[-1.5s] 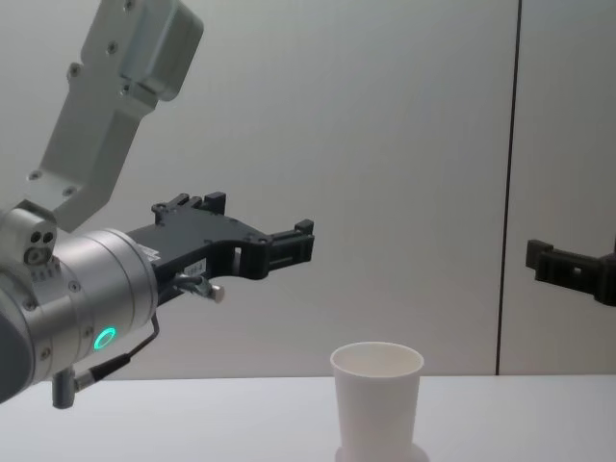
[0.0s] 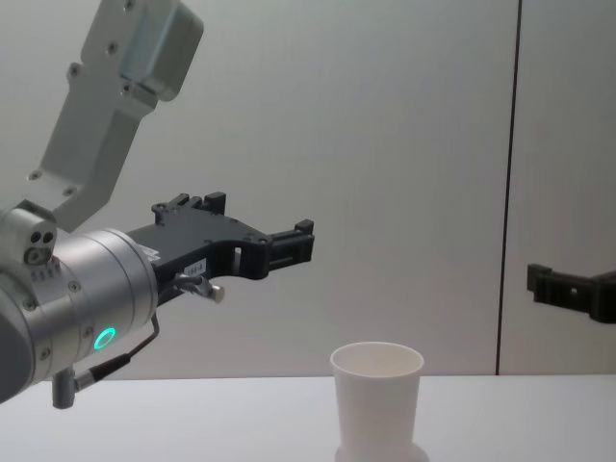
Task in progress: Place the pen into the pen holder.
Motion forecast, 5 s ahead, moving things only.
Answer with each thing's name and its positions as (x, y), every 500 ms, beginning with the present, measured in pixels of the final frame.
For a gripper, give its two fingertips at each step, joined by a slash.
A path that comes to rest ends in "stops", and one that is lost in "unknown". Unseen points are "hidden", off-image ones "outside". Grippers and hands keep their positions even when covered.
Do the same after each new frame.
right gripper: (533, 275)/(614, 272) (542, 313)/(614, 309) (550, 350)/(614, 345) (558, 385)/(614, 380) (554, 411)/(614, 408) (544, 436)/(614, 434) (537, 454)/(614, 454) (533, 460)/(614, 460) (535, 460)/(608, 460) (548, 460)/(591, 460) (555, 446)/(572, 445)

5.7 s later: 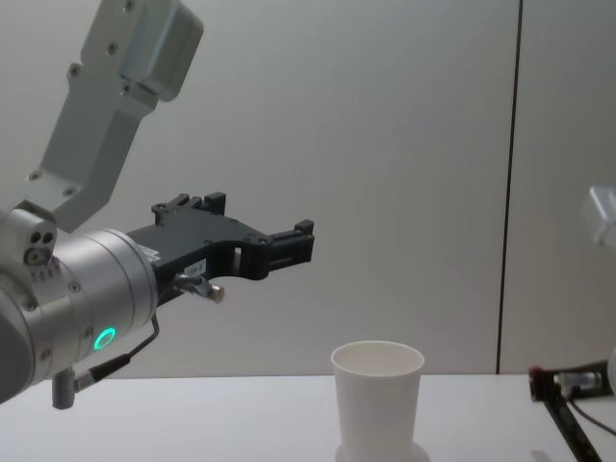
black marker with red ends: (577, 441) (547, 376) (518, 311) (475, 264) (434, 251) (408, 260) (390, 274) (378, 302) (369, 336) (363, 361) (360, 373)
right gripper: (536, 388)/(552, 385) (511, 325)/(528, 322) (486, 263)/(504, 259) (448, 216)/(469, 211) (411, 203)/(432, 198) (385, 212)/(407, 208) (368, 227)/(389, 223) (357, 242)/(380, 238) (349, 255)/(375, 250) (343, 263)/(380, 258) (343, 263)/(400, 257)

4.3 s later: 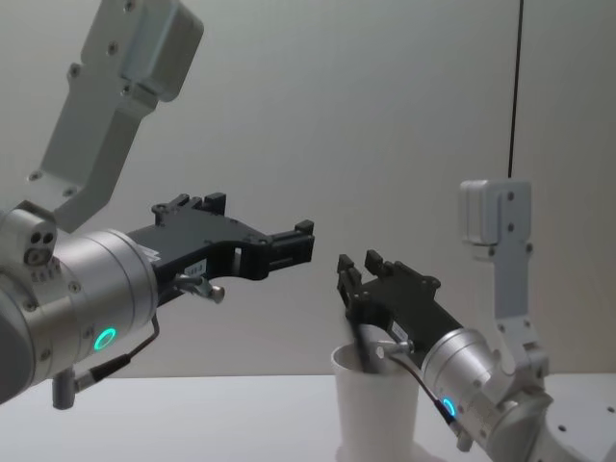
black marker with red ends: (364, 356) (361, 368) (359, 380) stops
left gripper: (218, 201)/(306, 229) (218, 201)/(306, 229) (218, 201)/(306, 229) (218, 201)/(306, 229) (218, 201)/(306, 229) (218, 201)/(306, 229) (218, 201)/(306, 229) (218, 201)/(306, 229) (216, 205)/(304, 231) (209, 213)/(298, 237) (193, 254)/(283, 270)
right gripper: (344, 263)/(372, 258) (343, 263)/(392, 257) (343, 264)/(413, 256) (389, 249)/(459, 246) (450, 237)/(526, 233) (508, 254)/(587, 246) (560, 281)/(614, 268) (600, 304)/(614, 290) (614, 311)/(614, 296) outside outside

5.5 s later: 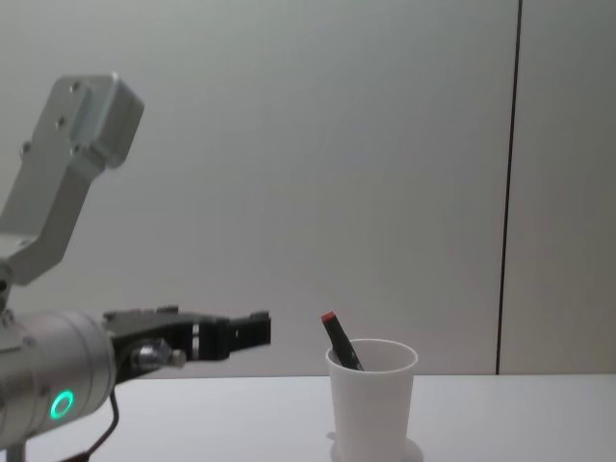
left gripper: (171, 316)/(262, 321) (154, 402)/(246, 407) (152, 460)/(243, 460) (145, 460)/(236, 460) (143, 460)/(234, 460) (151, 460)/(240, 460) (178, 460)/(224, 460) (193, 460)/(212, 460) (196, 460)/(205, 460) (189, 452)/(199, 453) (178, 427)/(189, 430)

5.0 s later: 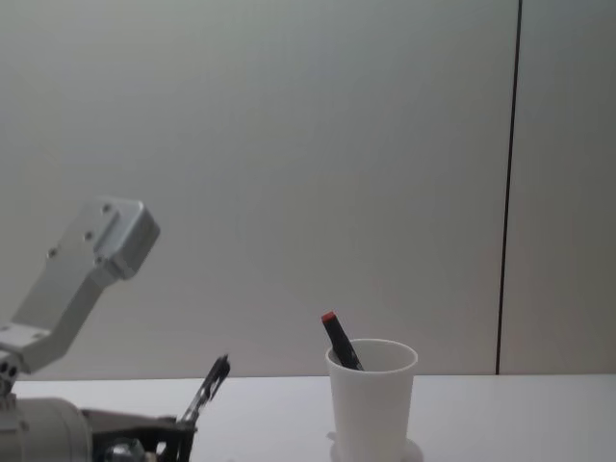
black and clear pen: (192, 415) (234, 345) (293, 290) (361, 270) (426, 270) (476, 283) (503, 293) (511, 298) stops
left gripper: (178, 427)/(189, 430) (212, 358)/(226, 362) (269, 303)/(284, 309) (334, 283)/(350, 290) (397, 285)/(413, 293) (443, 299)/(460, 308) (466, 310)/(484, 320) (474, 315)/(492, 324) (478, 317)/(495, 327) stops

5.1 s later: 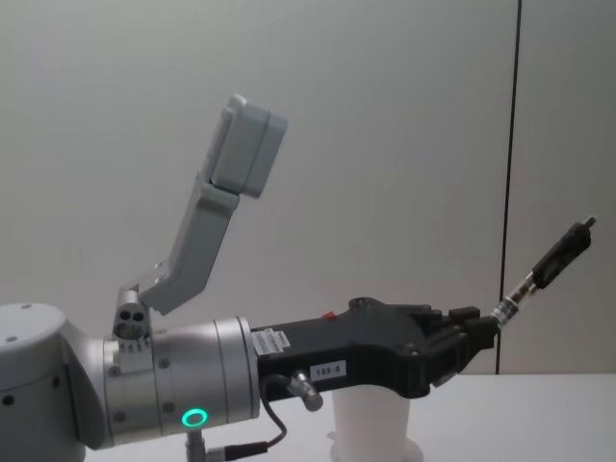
black and clear pen: (515, 301) (515, 301) (515, 301) (515, 301) (515, 301) (515, 301) (515, 301) (516, 301) (517, 299) (520, 295) (523, 292)
left gripper: (478, 318)/(496, 327) (478, 318)/(496, 327) (478, 318)/(496, 327) (478, 318)/(496, 327) (478, 318)/(496, 327) (478, 318)/(496, 327) (478, 318)/(496, 327) (478, 318)/(496, 327) (479, 316)/(497, 326) (477, 315)/(502, 330) (474, 316)/(506, 338)
right gripper: outside outside outside outside (563, 245)/(603, 300) (533, 239)/(579, 298) (514, 239)/(557, 292) (519, 245)/(542, 276) (529, 243)/(540, 259) (532, 234)/(542, 252) (534, 229)/(545, 247)

